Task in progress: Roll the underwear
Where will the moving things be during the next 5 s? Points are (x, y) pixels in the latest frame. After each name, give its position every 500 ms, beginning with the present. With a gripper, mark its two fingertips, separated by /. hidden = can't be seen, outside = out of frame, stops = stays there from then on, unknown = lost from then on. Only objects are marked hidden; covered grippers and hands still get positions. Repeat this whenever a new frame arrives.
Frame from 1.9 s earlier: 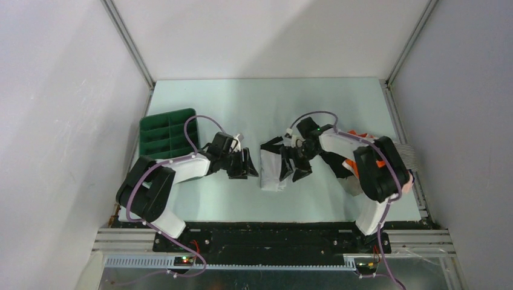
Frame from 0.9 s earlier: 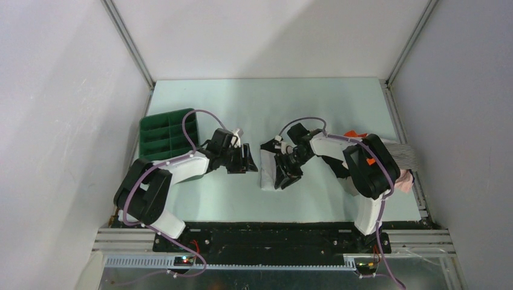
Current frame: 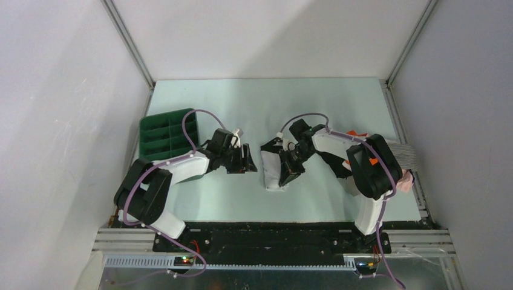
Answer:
robot's left gripper: (245, 171)/(256, 170) (246, 172)/(256, 171) (247, 170)/(258, 168) (247, 171)/(257, 169) (262, 168)/(269, 180) (270, 177)/(267, 190) (276, 185)/(271, 192) (274, 185)/(273, 187) (273, 183)/(273, 183) (278, 184)/(278, 184) (281, 188)/(281, 188)
robot's right gripper: (280, 185)/(280, 185) (290, 182)/(290, 182) (290, 183)/(294, 182) (286, 184)/(293, 183) (285, 187)/(285, 187) (287, 185)/(287, 185) (285, 186)/(285, 186) (285, 186)/(285, 186) (287, 177)/(297, 174) (285, 188)/(286, 174) (282, 194)/(281, 176)

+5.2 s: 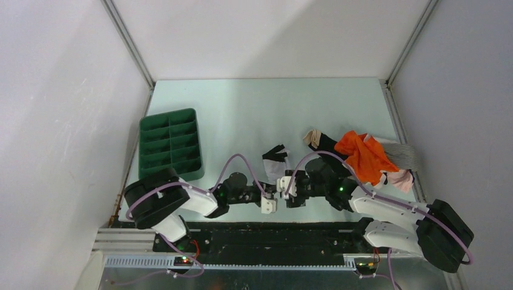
robot's left gripper: (279, 188)/(279, 188) (274, 193)/(274, 193) (273, 190)/(273, 190) (271, 191)/(271, 191) (268, 191)/(268, 191) (265, 185)/(265, 185) (263, 185)/(263, 185) (257, 178)/(260, 180) (261, 177)/(263, 189) (264, 183)/(264, 192) (268, 184)/(268, 185)
robot's right gripper: (285, 199)/(284, 181) (283, 200)/(283, 185) (272, 203)/(274, 185) (275, 205)/(277, 188) (273, 202)/(275, 190) (274, 191)/(274, 189) (273, 191)/(273, 190) (272, 188)/(272, 188) stops

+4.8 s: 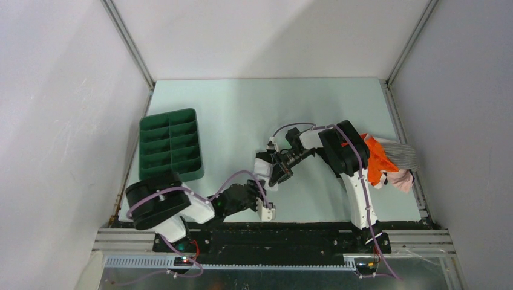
white underwear with black waistband: (267, 170) (267, 170) (272, 169) (271, 169) (269, 170) (269, 171) (271, 170) (273, 169) (273, 169) (273, 168) (277, 164)
robot's left gripper: (266, 182)/(265, 190) (268, 185)/(268, 185) (276, 183)/(276, 183) (276, 183)/(276, 183) (274, 185)/(274, 185) (271, 181)/(271, 183) (254, 150)/(259, 156) (262, 180)/(262, 189) (269, 175)/(267, 185) (271, 171)/(269, 175) (271, 167)/(269, 170)
robot's right gripper: (270, 186)/(270, 187) (270, 183)/(271, 185) (292, 159)/(306, 144) (286, 195)/(288, 178) (277, 191)/(277, 174) (273, 185)/(273, 185) (273, 179)/(273, 179) (275, 178)/(275, 178) (274, 178)/(275, 178) (275, 176)/(275, 176) (275, 168)/(280, 171)

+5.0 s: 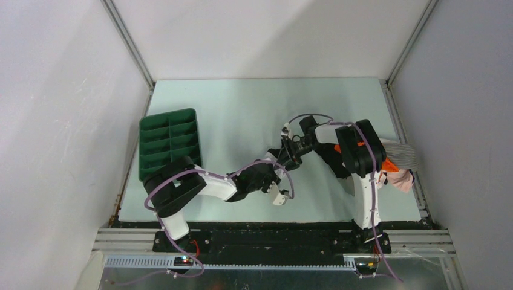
white underwear with black waistband: (277, 164) (279, 163) (279, 165) (279, 170) (274, 178) (272, 182) (276, 183) (282, 183) (284, 182) stops
robot's left gripper: (271, 167)/(270, 170) (272, 169)/(271, 172) (279, 170)/(279, 172) (282, 180)/(282, 182) (277, 189)/(277, 190) (274, 190)/(274, 191) (269, 188)/(271, 190) (260, 152)/(266, 158) (271, 179)/(270, 192) (281, 178)/(276, 189) (285, 178)/(283, 180)
robot's right gripper: (275, 169)/(279, 172) (313, 133)/(330, 122) (318, 182)/(329, 160) (291, 196)/(291, 177) (282, 190)/(282, 175) (277, 194)/(276, 184) (274, 192)/(275, 192) (282, 186)/(283, 186) (284, 183)/(285, 184) stops

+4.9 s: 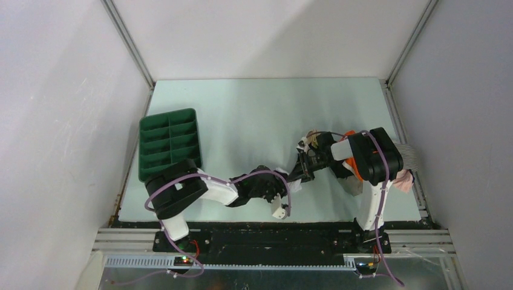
white underwear with black waistband: (286, 180) (289, 179) (289, 175) (288, 173) (288, 171) (287, 170) (285, 170) (286, 168) (286, 167) (286, 167) (274, 165)
robot's left gripper: (286, 177)/(283, 182) (284, 178)/(284, 178) (284, 179)/(284, 179) (285, 179)/(285, 179) (285, 179)/(285, 179) (285, 177)/(285, 177) (281, 170)/(282, 175) (266, 164)/(274, 175) (279, 158)/(287, 169) (286, 166)/(287, 168) (275, 169)/(276, 170)
robot's right gripper: (287, 182)/(288, 183) (293, 160)/(302, 166) (311, 168)/(324, 151) (302, 197)/(304, 183) (293, 190)/(292, 172) (291, 183)/(289, 170) (288, 172)/(288, 170) (287, 167)/(287, 165) (288, 166)/(288, 163) (289, 165)/(289, 163) (298, 153)/(305, 137)

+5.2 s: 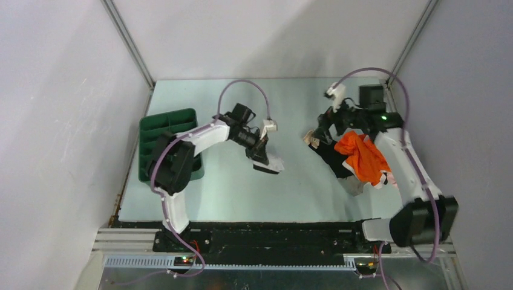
white underwear with black waistband: (269, 164) (209, 135) (200, 143) (192, 152) (185, 160) stops
robot's left gripper: (268, 162)/(268, 162) (206, 133)/(207, 134) (181, 164)/(182, 166) (183, 166)/(184, 167) (182, 160)/(183, 161) (190, 166)/(190, 167) (183, 154)/(190, 165) (176, 159)/(182, 165) (174, 156)/(182, 162) (184, 88)/(204, 90) (204, 36)/(201, 13)
robot's right gripper: (311, 135)/(324, 119) (313, 141)/(328, 128) (314, 142)/(328, 130) (314, 143)/(328, 131) (314, 143)/(328, 132) (313, 145)/(327, 134) (313, 145)/(327, 134) (313, 145)/(327, 134) (312, 145)/(326, 135) (315, 140)/(330, 132) (332, 146)/(348, 140)

